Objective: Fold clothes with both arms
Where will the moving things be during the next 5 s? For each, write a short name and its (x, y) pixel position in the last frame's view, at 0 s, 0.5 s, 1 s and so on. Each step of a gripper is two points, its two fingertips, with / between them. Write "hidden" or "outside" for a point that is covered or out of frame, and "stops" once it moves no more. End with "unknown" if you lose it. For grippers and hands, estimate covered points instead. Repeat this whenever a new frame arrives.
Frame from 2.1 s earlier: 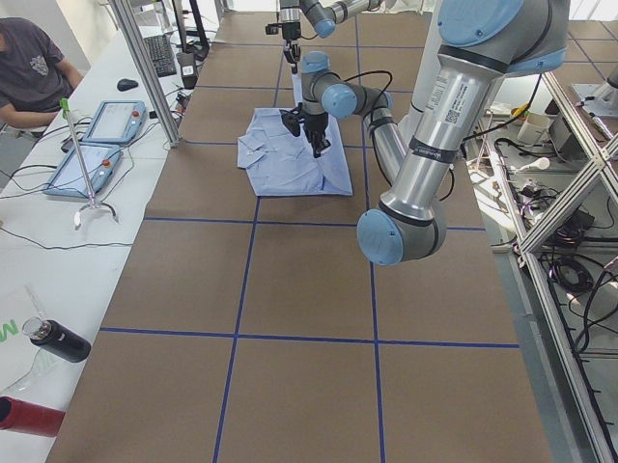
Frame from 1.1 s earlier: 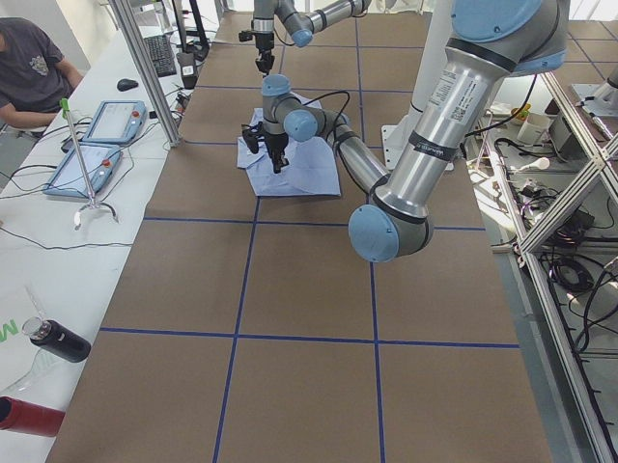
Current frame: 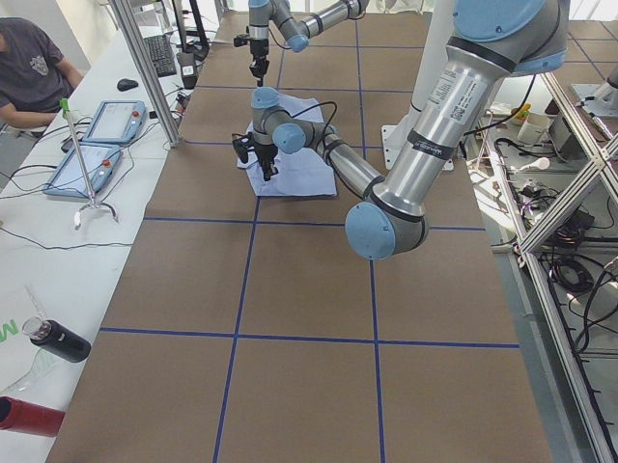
light blue shirt: (290, 148) (289, 148) (289, 148) (289, 149) (289, 149) (289, 149) (289, 149) (292, 147) (310, 138) (328, 128) (333, 126)
robot's left gripper: (267, 180)/(267, 180) (267, 184)/(264, 178) (263, 182)/(254, 164) (264, 174)/(255, 156) (266, 172)/(257, 154) (266, 172)/(257, 154) (265, 173)/(256, 154) (265, 172)/(256, 154) (267, 171)/(257, 153) (267, 171)/(257, 153) (269, 166)/(261, 147)
robot's right gripper: (261, 86)/(261, 86) (259, 88)/(261, 86) (262, 86)/(270, 82) (294, 101)/(300, 94) (305, 106)/(310, 98) (310, 108)/(312, 103) (313, 107)/(313, 107) (326, 99)/(327, 99) (352, 90)/(352, 90) (383, 87)/(383, 87) (379, 87)/(379, 84)

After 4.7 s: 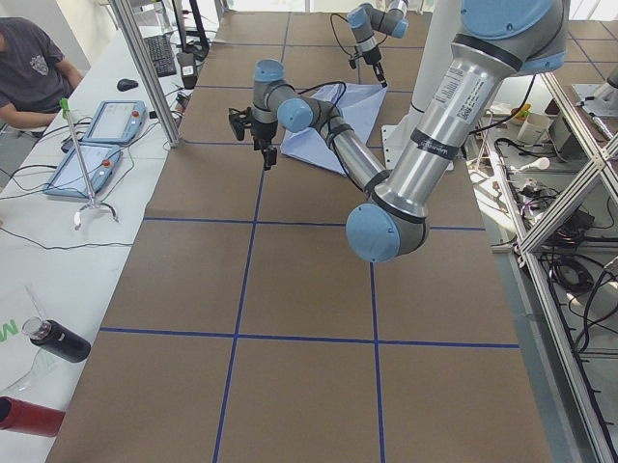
light blue shirt: (333, 125) (333, 126) (333, 126) (333, 126) (333, 126) (333, 126) (333, 127) (330, 129) (328, 131) (324, 133) (315, 135)
robot's left gripper: (267, 169)/(258, 151) (272, 164)/(264, 146) (300, 158)/(293, 140) (331, 154)/(319, 138) (339, 166)/(327, 149) (348, 172)/(337, 156) (348, 177)/(337, 162) (345, 175)/(340, 168) (340, 169)/(340, 169) (308, 167)/(308, 167) (268, 159)/(267, 159)
robot's right gripper: (385, 87)/(385, 86) (372, 86)/(372, 82) (340, 73)/(342, 71) (328, 66)/(331, 65) (326, 65)/(329, 64) (326, 66)/(329, 64) (325, 66)/(328, 65) (325, 66)/(327, 65) (324, 66)/(327, 65) (322, 64)/(325, 63) (320, 61)/(323, 60)

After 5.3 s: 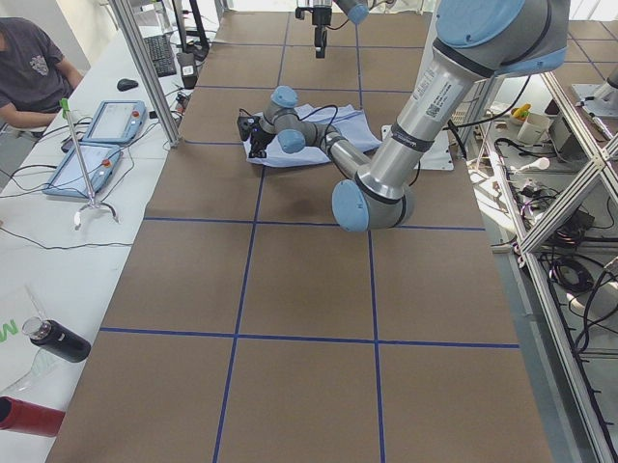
light blue shirt: (309, 137) (299, 138) (293, 140) (288, 142) stops
robot's left gripper: (245, 156)/(245, 156) (231, 149)/(231, 149) (222, 155)/(222, 155) (220, 156)/(219, 147) (223, 157)/(220, 135) (246, 169)/(245, 148) (258, 171)/(257, 149) (261, 170)/(259, 147) stops
robot's right gripper: (318, 58)/(322, 58) (317, 55)/(321, 55) (316, 53)/(320, 54) (314, 55)/(317, 55) (302, 72)/(304, 68) (297, 100)/(297, 90) (294, 123)/(292, 109) (299, 135)/(296, 119) (301, 134)/(298, 117) (301, 133)/(297, 117) (298, 125)/(294, 108)

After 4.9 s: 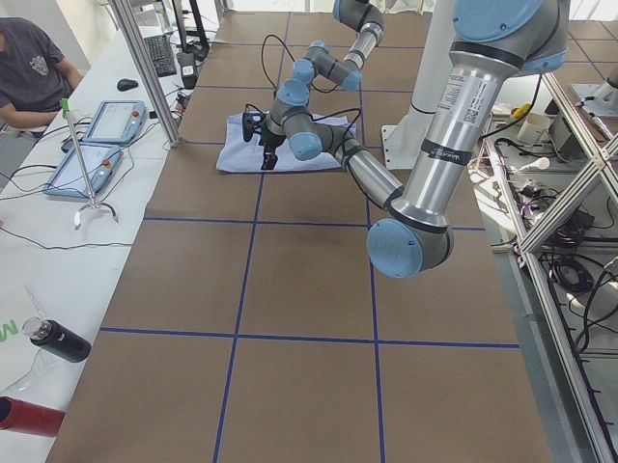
robot's left gripper: (264, 168)/(262, 146) (266, 165)/(264, 142) (267, 164)/(265, 141) (291, 158)/(288, 136) (328, 156)/(322, 136) (345, 162)/(339, 144) (349, 165)/(343, 148) (348, 164)/(344, 153) (347, 166)/(344, 157) stops
robot's right gripper: (299, 127)/(295, 110) (299, 113)/(295, 96) (298, 102)/(294, 86) (304, 95)/(300, 81) (311, 90)/(309, 77) (318, 89)/(317, 79) (322, 88)/(320, 78) stops

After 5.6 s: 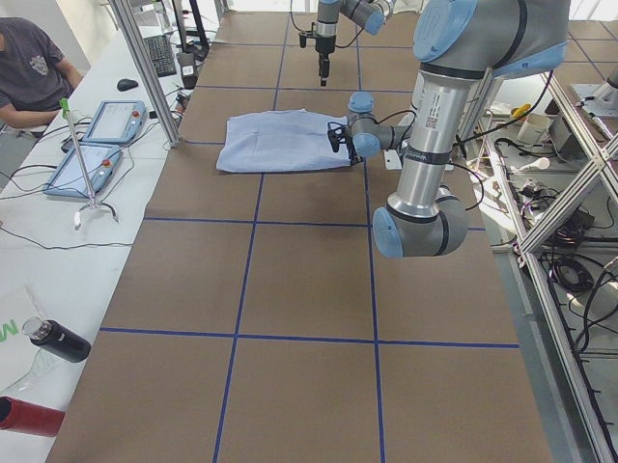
robot's left gripper: (352, 164)/(351, 160) (348, 160)/(348, 159) (345, 157)/(345, 157) stops
robot's right gripper: (323, 86)/(321, 77) (325, 88)/(324, 79) (335, 101)/(339, 92) (338, 113)/(345, 105) (342, 123)/(349, 114) (342, 127)/(349, 117) stops

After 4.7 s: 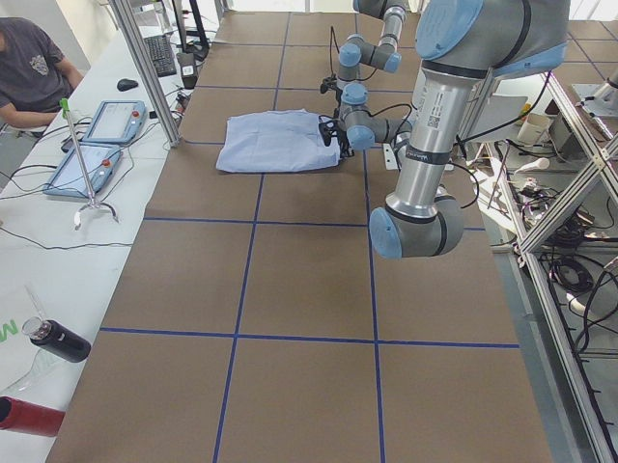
light blue shirt: (280, 142) (280, 142) (280, 142) (279, 142) (279, 142) (278, 142) (278, 142) (292, 142) (307, 142) (321, 142) (313, 143)
robot's left gripper: (342, 157)/(342, 156) (342, 156)/(342, 156) (343, 155)/(342, 154) (342, 154)/(342, 154) (342, 154)/(341, 154) (340, 154)/(340, 154) (340, 153)/(340, 153) (351, 146)/(351, 145) (379, 135)/(379, 135) (385, 131)/(385, 131) (349, 133)/(349, 133)
robot's right gripper: (338, 127)/(346, 116) (339, 128)/(346, 116) (341, 129)/(349, 118) (342, 130)/(350, 119) (341, 130)/(347, 121) (342, 127)/(343, 126) (341, 121)/(341, 120) (348, 111)/(349, 110) (367, 99)/(368, 99) (372, 97)/(372, 96) (339, 97)/(339, 96)

